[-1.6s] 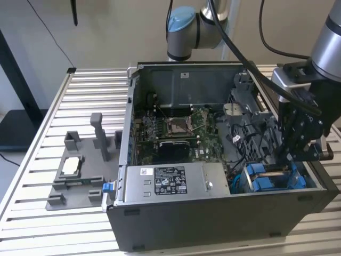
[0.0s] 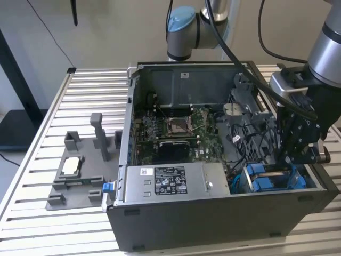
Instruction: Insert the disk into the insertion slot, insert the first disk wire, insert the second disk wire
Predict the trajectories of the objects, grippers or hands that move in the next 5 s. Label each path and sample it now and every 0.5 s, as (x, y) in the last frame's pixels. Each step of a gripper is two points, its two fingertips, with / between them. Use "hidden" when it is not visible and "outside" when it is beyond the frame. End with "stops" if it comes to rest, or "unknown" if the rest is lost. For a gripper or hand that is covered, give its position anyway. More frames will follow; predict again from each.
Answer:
black Robotiq gripper: (279, 167)/(276, 163) (279, 169)/(276, 165) (281, 165)/(278, 161) (284, 159)/(281, 155) (284, 154)/(281, 148) (284, 148)/(281, 142) (284, 142)/(281, 135) (284, 136)/(281, 129) (283, 133)/(279, 126) (280, 131)/(276, 124) (277, 130)/(274, 123)

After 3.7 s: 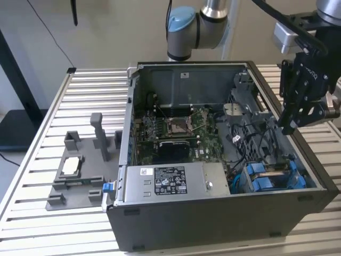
black Robotiq gripper: (285, 134)/(281, 126) (282, 132)/(278, 125) (279, 131)/(275, 124) (276, 129)/(272, 122) (273, 127)/(270, 121) (269, 127)/(265, 120) (266, 127)/(262, 120) (263, 128)/(260, 121) (262, 128)/(260, 122) (262, 129)/(259, 123) (261, 129)/(259, 125)

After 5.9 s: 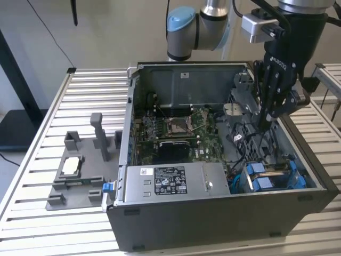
black Robotiq gripper: (262, 131)/(259, 127) (263, 135)/(261, 131) (264, 138)/(262, 134) (266, 140)/(264, 137) (268, 143)/(266, 139) (269, 143)/(266, 140) (269, 145)/(266, 141) (269, 147)/(266, 143) (269, 149)/(267, 145) (270, 151)/(268, 147) (271, 152)/(268, 149)

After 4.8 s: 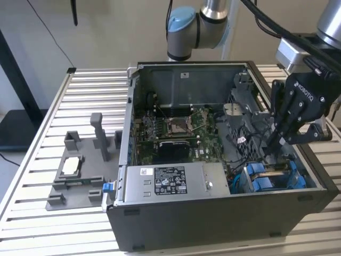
black disk cable with connector: (259, 137) (259, 137) (260, 138) (261, 139) (261, 140) (262, 141) (262, 142) stops
black Robotiq gripper: (271, 152)/(268, 148) (271, 153)/(269, 149) (272, 153)/(269, 150) (272, 154)/(270, 150) (274, 156)/(271, 152) (274, 157)/(271, 154) (274, 158)/(271, 154) (274, 159)/(271, 155) (274, 160)/(271, 156) stops

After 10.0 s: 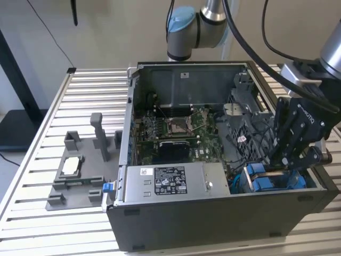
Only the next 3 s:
black Robotiq gripper: (275, 170)/(270, 159) (275, 169)/(271, 160) (276, 166)/(272, 159) (277, 163)/(274, 156) (279, 160)/(275, 153) (281, 157)/(277, 150) (282, 154)/(279, 146)

